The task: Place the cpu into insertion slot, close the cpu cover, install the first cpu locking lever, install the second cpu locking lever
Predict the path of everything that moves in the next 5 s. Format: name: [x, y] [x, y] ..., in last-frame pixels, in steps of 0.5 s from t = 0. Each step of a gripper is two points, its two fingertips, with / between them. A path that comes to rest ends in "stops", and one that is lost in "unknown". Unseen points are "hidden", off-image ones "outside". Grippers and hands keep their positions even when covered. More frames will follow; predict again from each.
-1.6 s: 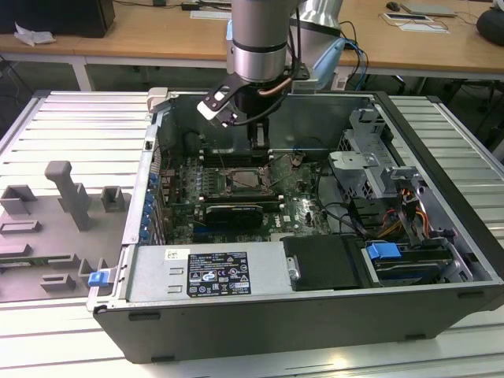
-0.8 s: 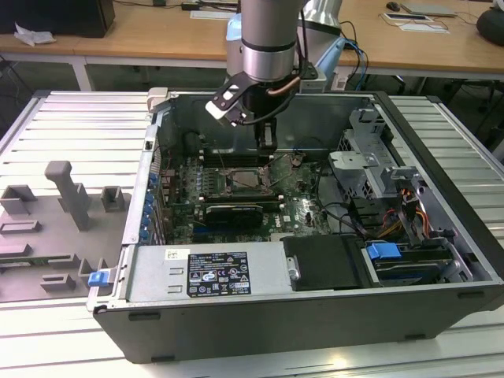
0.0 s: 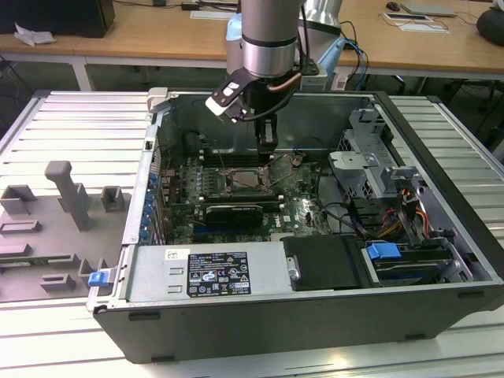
gripper: [263, 161]/[263, 161] [265, 161]/[265, 161] [269, 161]/[269, 161] [275, 159]/[275, 158] [278, 158]/[278, 158] [280, 158]/[280, 158] [284, 158]/[284, 158] [288, 158]/[288, 158] [292, 158]/[292, 158] [295, 158]/[295, 158] [298, 158]/[298, 158]

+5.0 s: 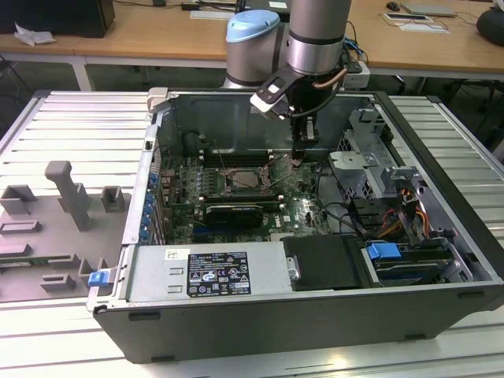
gripper: [298, 158]/[298, 158] [301, 158]/[301, 158] [302, 162]/[302, 162] [299, 165]/[299, 164] [297, 164]/[296, 164] [295, 164]/[295, 164] [293, 164]/[293, 164] [292, 164]/[292, 164] stops

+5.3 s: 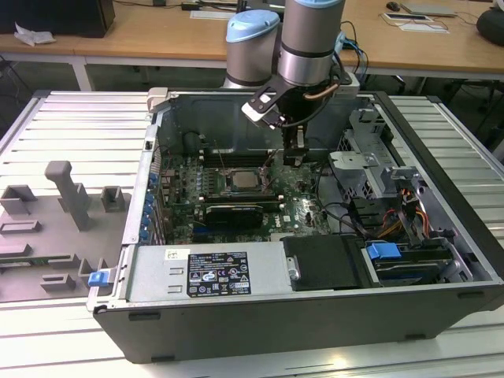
gripper: [289, 164]/[288, 164] [287, 164]/[287, 164] [286, 164]/[286, 164] [285, 165]/[285, 164] [284, 165]/[284, 164] [283, 165]/[283, 164] [282, 165]/[282, 164] [280, 165]/[280, 164] stops

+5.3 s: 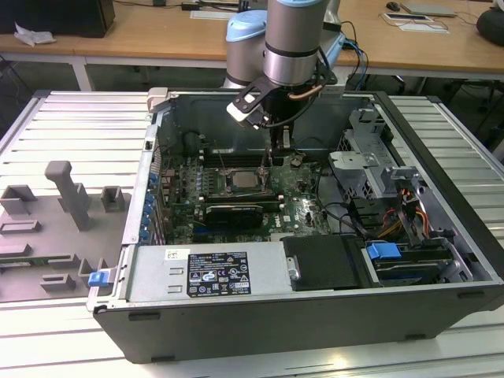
metal CPU socket cover: [266, 166] [265, 166] [264, 166] [261, 167] [253, 173] [246, 179] stops
gripper: [277, 165]/[277, 165] [275, 165]/[275, 165] [274, 165]/[274, 165] [273, 165]/[273, 165] [272, 165]/[272, 165] [271, 165]/[271, 165] [269, 165]/[269, 165] [266, 165]/[266, 165] [262, 165]/[262, 165] [255, 166]/[255, 166] [252, 167]/[252, 167]

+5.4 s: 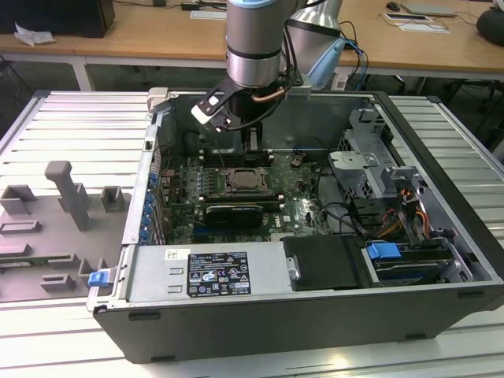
gripper: [250, 167]/[250, 167] [248, 167]/[248, 167] [247, 166]/[247, 166] [248, 164]/[248, 164] [248, 163]/[248, 163] [248, 162]/[248, 162] [248, 161]/[248, 161] stops

